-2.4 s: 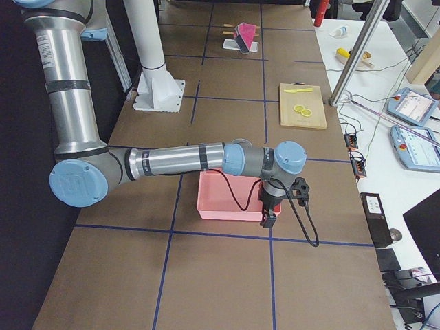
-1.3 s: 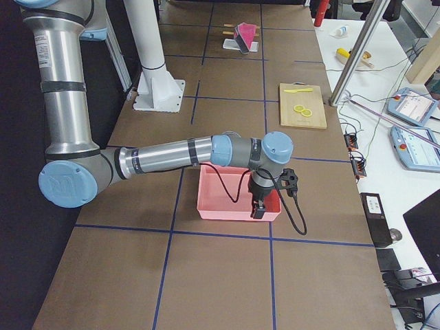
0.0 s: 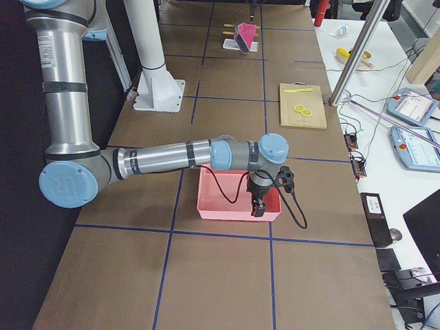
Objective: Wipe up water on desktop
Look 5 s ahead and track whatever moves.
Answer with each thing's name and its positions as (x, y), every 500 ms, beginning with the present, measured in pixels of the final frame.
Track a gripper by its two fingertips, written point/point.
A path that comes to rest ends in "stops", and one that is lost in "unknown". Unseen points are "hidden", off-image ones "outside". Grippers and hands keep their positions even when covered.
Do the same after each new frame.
pink and grey cloth: (245, 37) (245, 37) (245, 37) (246, 36) (251, 32) (252, 45) (252, 61) (253, 74) (254, 78) (250, 81) (243, 84)
robot's left gripper: (252, 18)/(251, 23) (252, 24)/(251, 29) (251, 28)/(250, 30) (250, 28)/(250, 28) (254, 24)/(254, 24) (258, 33)/(258, 33) (253, 52)/(253, 52) (257, 65)/(257, 65) (258, 66)/(258, 67) (254, 70)/(254, 70) (247, 73)/(247, 74)
robot's right gripper: (249, 192)/(254, 214) (249, 193)/(253, 214) (248, 193)/(252, 215) (248, 193)/(253, 214) (249, 185)/(254, 207) (255, 164)/(261, 184) (260, 131)/(265, 151) (248, 101)/(254, 118) (239, 81)/(245, 96) (232, 74)/(240, 87) (228, 74)/(237, 84)

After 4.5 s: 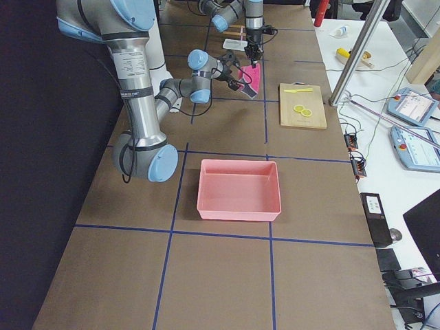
pink and grey cloth: (250, 80) (244, 84) (238, 83) (236, 83) (235, 83) (235, 95) (235, 109) (235, 124) (235, 119) (235, 114) (236, 115)
robot's left gripper: (254, 70)/(254, 70) (247, 73)/(248, 73) (242, 73)/(242, 73) (240, 72)/(241, 72) (239, 72)/(240, 72) (237, 70)/(241, 72) (244, 57)/(250, 58) (254, 48)/(260, 49) (262, 40)/(267, 43) (269, 30)/(274, 32) (270, 24)/(273, 28)
robot's right gripper: (232, 73)/(240, 87) (228, 74)/(237, 84) (227, 75)/(236, 85) (228, 78)/(234, 84) (231, 82)/(232, 84) (232, 84)/(232, 84) (230, 93)/(230, 94) (229, 125)/(229, 125) (227, 141)/(227, 142) (229, 115)/(229, 116) (233, 117)/(233, 118)

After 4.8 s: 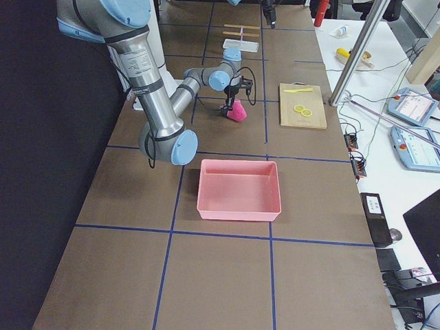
pink and grey cloth: (235, 111) (237, 118) (238, 124) (237, 116) (242, 126) (250, 146) (250, 168) (244, 183) (240, 196) stops
robot's left gripper: (269, 27)/(273, 31) (270, 19)/(273, 24) (267, 11)/(268, 16) (263, 4)/(262, 9) (259, 1)/(257, 7) (252, 2)/(250, 7) (252, 2)/(249, 7) (251, 2)/(249, 6) (249, 1)/(247, 5) outside outside
robot's right gripper: (230, 110)/(230, 111) (232, 128)/(231, 129) (233, 121)/(233, 121) (230, 107)/(230, 107) (233, 123)/(233, 124) (248, 134)/(248, 135) (246, 166)/(246, 166) (241, 178)/(241, 179) (240, 174)/(242, 185) (241, 176)/(243, 197) (232, 192)/(235, 215)

